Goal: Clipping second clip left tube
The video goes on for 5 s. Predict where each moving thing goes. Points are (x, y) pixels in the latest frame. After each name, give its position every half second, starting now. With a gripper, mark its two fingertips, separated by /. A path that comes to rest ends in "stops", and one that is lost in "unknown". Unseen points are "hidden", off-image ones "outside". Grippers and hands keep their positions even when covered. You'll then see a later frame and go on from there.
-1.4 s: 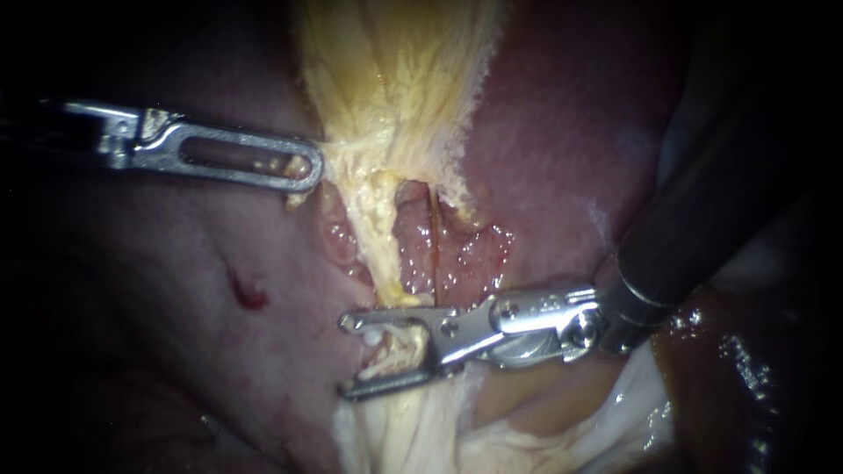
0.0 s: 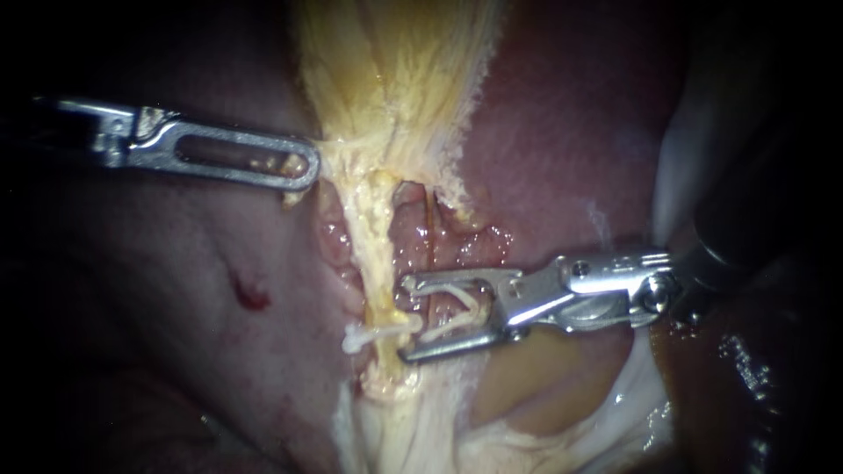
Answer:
white surgical clip: (445, 309) (454, 302) (453, 299) (435, 310) (416, 322) (393, 338) (370, 346) (373, 358) (367, 388) (371, 385) (371, 371)
white surgical clip: (381, 332) (381, 332) (379, 332) (376, 335) (373, 339) (365, 346) (365, 350) (365, 357) (357, 381) (360, 379) (365, 371)
pale yellow tube (cystic duct): (378, 280) (378, 280) (378, 280) (376, 282) (373, 283) (361, 286) (361, 287) (362, 292) (358, 309) (360, 307) (365, 299)
right gripper: (402, 282)/(400, 355) (410, 273)/(408, 344) (410, 269)/(408, 338) (392, 278)/(390, 352) (374, 287)/(372, 366) (346, 302)/(353, 383) (315, 315)/(327, 388) (317, 328)/(331, 402) (309, 357)/(326, 437) (311, 356)/(330, 432) (315, 353)/(329, 404)

